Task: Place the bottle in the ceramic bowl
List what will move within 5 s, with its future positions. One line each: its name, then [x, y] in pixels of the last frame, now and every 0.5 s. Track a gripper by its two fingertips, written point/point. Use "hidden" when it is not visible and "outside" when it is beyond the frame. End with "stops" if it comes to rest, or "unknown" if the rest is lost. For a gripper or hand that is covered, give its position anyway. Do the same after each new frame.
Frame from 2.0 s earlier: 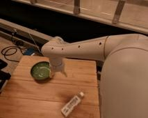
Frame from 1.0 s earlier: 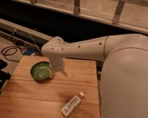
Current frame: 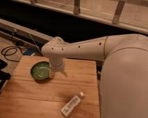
clear plastic bottle with white label: [72, 105] [72, 105] [72, 105] [72, 105] [72, 105] [72, 105] [72, 105] [72, 104] [71, 101] [71, 98] [68, 89]
robot's right gripper: [52, 77]/[66, 75] [58, 76]/[72, 77] [67, 82]/[80, 83] [71, 91]/[85, 93] [72, 91]/[86, 94] [74, 94]/[87, 98] [75, 96]/[88, 101] [77, 97]/[83, 99] [79, 94]/[80, 95] [78, 87]/[79, 87] [72, 78]/[74, 79]

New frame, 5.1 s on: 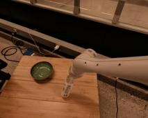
clear plastic bottle with white label: [68, 88] [61, 82] [62, 83] [61, 82] [58, 80] [46, 73] [33, 65] [28, 58] [36, 57] [48, 64] [48, 72]
green ceramic bowl: [42, 71] [42, 71] [42, 71] [42, 71] [42, 71] [42, 71] [42, 71] [42, 71] [42, 71] [42, 71] [46, 73]
robot's right gripper: [71, 76]/[72, 77] [64, 70]/[65, 70] [64, 70]/[65, 70] [67, 71]/[68, 71] [59, 68]/[60, 68] [45, 62]/[46, 62] [30, 54]/[31, 53] [25, 48]/[26, 48] [35, 46]/[36, 46] [48, 52]/[49, 52] [49, 62]/[50, 62]

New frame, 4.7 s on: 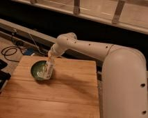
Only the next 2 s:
clear plastic bottle with white label: [49, 69] [48, 75] [43, 73] stops
green ceramic bowl: [42, 70] [49, 75] [51, 78] stops
robot's right gripper: [50, 57]/[51, 57] [48, 62]/[48, 62] [41, 60]/[42, 60] [39, 61]/[43, 60] [34, 61]/[47, 59]

